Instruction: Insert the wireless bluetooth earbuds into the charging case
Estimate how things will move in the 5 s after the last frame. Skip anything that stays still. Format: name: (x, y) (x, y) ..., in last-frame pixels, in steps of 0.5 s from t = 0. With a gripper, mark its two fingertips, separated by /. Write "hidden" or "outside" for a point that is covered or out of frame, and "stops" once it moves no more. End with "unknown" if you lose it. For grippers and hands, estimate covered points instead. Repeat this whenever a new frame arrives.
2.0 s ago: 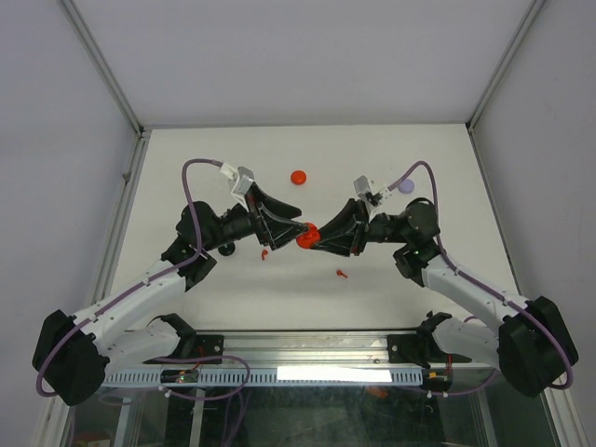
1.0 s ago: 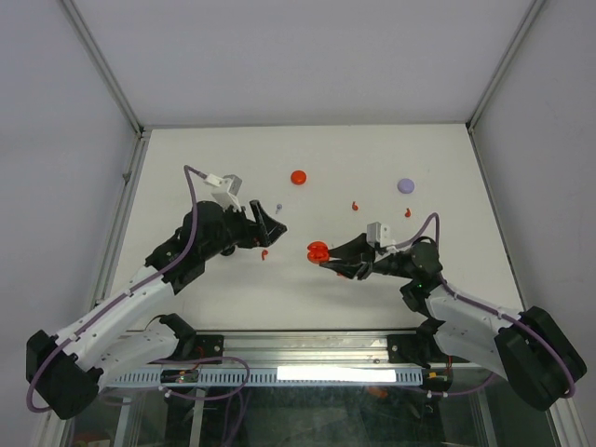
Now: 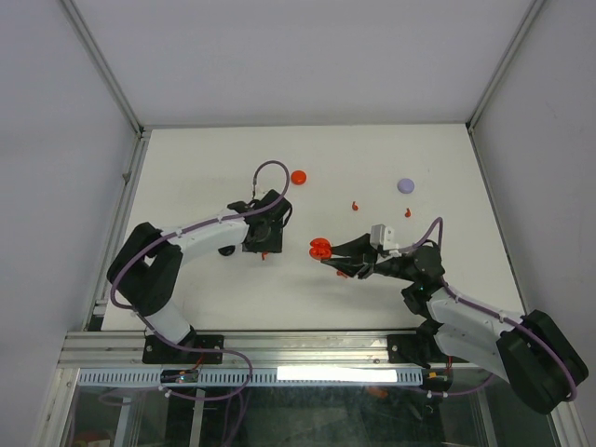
red charging case: (320, 249) (320, 249) (320, 249) (320, 249) (319, 244) (318, 230) (314, 224) stops
red earbud: (264, 254) (264, 254) (264, 254) (261, 253) hidden hidden hidden hidden hidden hidden (306, 215)
robot's left gripper: (257, 251)/(274, 251) (260, 252)/(271, 252) (260, 254)/(268, 255) (260, 253)/(265, 254) (262, 234)/(267, 234) (275, 224)/(280, 224) (293, 215)/(298, 215) (306, 214)/(311, 214) (309, 217)/(314, 217) (302, 217)/(307, 217) (304, 217)/(308, 217)
robot's right gripper: (321, 257)/(322, 250) (321, 257)/(322, 250) (321, 257)/(322, 251) (321, 257)/(322, 251) (320, 252)/(322, 246) (318, 237)/(320, 232) (312, 232)/(315, 226) stops

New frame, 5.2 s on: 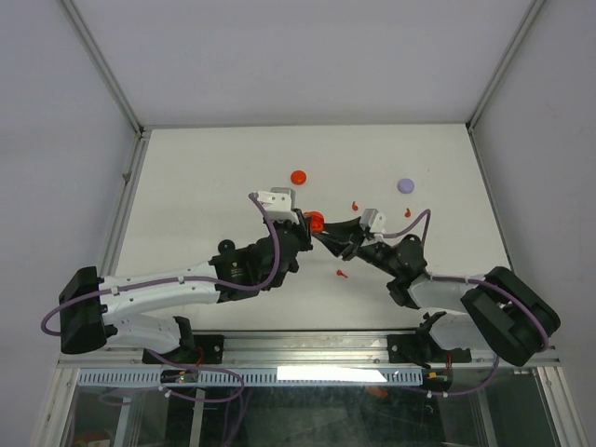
red earbud: (306, 215) (310, 216) (314, 218) (315, 219) (316, 221) (316, 222) (317, 220) stops
robot's left gripper: (305, 216)/(309, 216) (306, 216)/(310, 217) (309, 215)/(314, 216) (311, 217)/(316, 219) (310, 219)/(316, 221) (311, 223)/(319, 227) (299, 221)/(323, 226) (297, 219)/(324, 222) (294, 221)/(317, 223) (288, 219)/(310, 219) (281, 224)/(304, 227)

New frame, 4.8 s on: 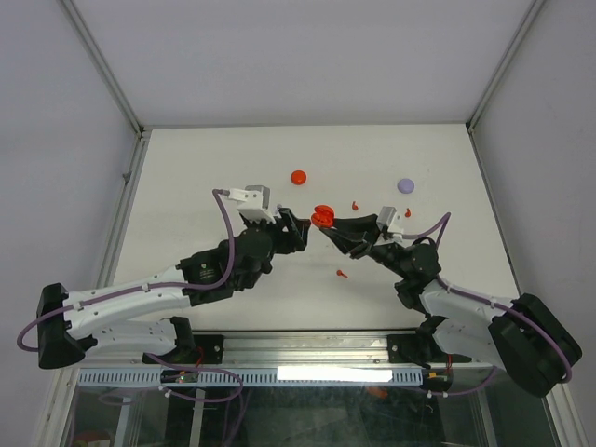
red charging case: (322, 216) (324, 219) (330, 221) (349, 215) (365, 210) (372, 209) stops
red earbud: (319, 218) (322, 221) (327, 223) (346, 217) (362, 212) (370, 210) stops
robot's left gripper: (285, 220)/(308, 221) (279, 218)/(301, 225) (292, 227)/(306, 240) (312, 254)/(329, 263) (325, 262)/(349, 267) (327, 269)/(346, 275) (323, 270)/(338, 273) (314, 271)/(328, 274) (326, 267)/(338, 272) stops
robot's right gripper: (321, 224)/(324, 218) (322, 228)/(325, 223) (326, 231)/(328, 226) (345, 224)/(349, 219) (365, 217)/(371, 214) stops

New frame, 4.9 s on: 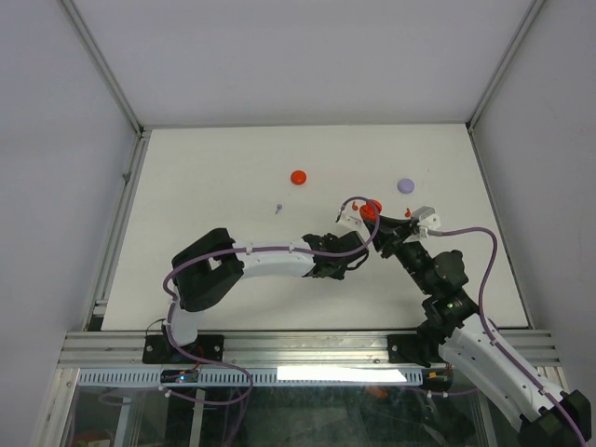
red charging case: (371, 210) (371, 210) (362, 211) (344, 217) (331, 218) (328, 212) (328, 211) (329, 210) (329, 211) (328, 212) (323, 214)
red earbud: (368, 211) (368, 212) (360, 213) (341, 219) (329, 222) hidden hidden hidden hidden hidden (322, 214)
robot's left gripper: (329, 267)/(337, 270) (331, 267)/(336, 269) (313, 264)/(318, 265) (302, 226)/(308, 226) (310, 202)/(315, 202) (325, 203)/(330, 204) (330, 207)/(334, 209) (329, 206)/(334, 208) (329, 207)/(334, 209) (324, 207)/(338, 214) (305, 202)/(330, 213)
robot's right gripper: (365, 218)/(371, 215) (365, 218)/(371, 215) (358, 220)/(363, 217) (343, 223)/(347, 219) (325, 227)/(329, 222) (323, 220)/(327, 214) stops

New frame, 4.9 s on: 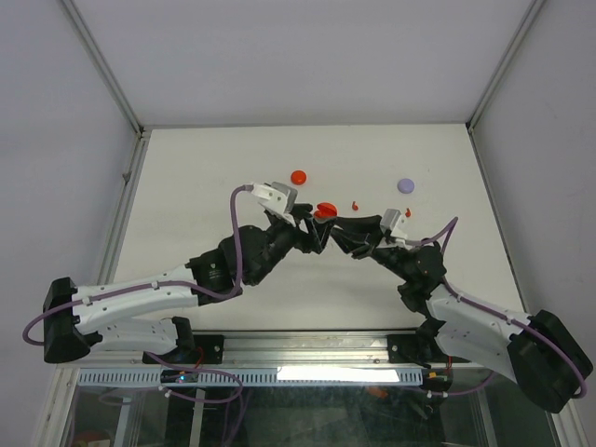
red charging case: (325, 212) (319, 219) (314, 227) (311, 233) (311, 236) (311, 234) (310, 242) (308, 261) (289, 276) (283, 275) (284, 274)
red earbud: (322, 214) hidden hidden (310, 238) (310, 239) hidden hidden hidden hidden hidden hidden
red earbud: (329, 214) hidden hidden hidden (314, 237) hidden hidden hidden hidden hidden hidden
robot's left gripper: (311, 206)/(335, 217) (295, 197)/(318, 208) (305, 215)/(318, 224) (310, 216)/(316, 227) (309, 218)/(315, 227) (309, 228)/(318, 233) (312, 225)/(314, 235) (271, 207)/(295, 209) (212, 190)/(246, 187) (210, 200)/(242, 197) (236, 199)/(266, 193)
robot's right gripper: (323, 223)/(327, 217) (315, 230)/(317, 224) (311, 234)/(313, 228) (313, 240)/(313, 234) (312, 243)/(313, 238) (312, 240)/(312, 235) (311, 245)/(312, 240) (312, 262)/(314, 258) (289, 282)/(292, 281) (283, 276)/(293, 271) (313, 247)/(334, 235)

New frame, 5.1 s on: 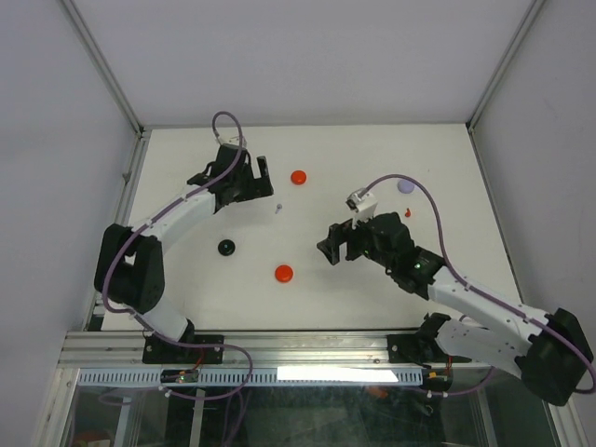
red charging case: (298, 177) (298, 177) (298, 178) hidden hidden hidden (304, 215) (307, 215) (309, 213) (311, 211) (311, 208)
robot's left gripper: (243, 197)/(272, 190) (273, 177)/(300, 173) (281, 172)/(305, 176) (290, 176)/(305, 180) (291, 193)/(304, 198) (300, 202)/(314, 201) (304, 215)/(316, 207) (304, 220)/(312, 208) (307, 219)/(313, 206) (309, 219)/(315, 206) (303, 226)/(314, 204)
robot's right gripper: (318, 244)/(342, 231) (339, 244)/(367, 233) (343, 241)/(372, 231) (342, 243)/(370, 233) (340, 243)/(367, 234) (336, 237)/(362, 227) (320, 229)/(341, 218) (312, 220)/(327, 213) (306, 220)/(318, 215) (305, 215)/(312, 212) (307, 216)/(310, 214)

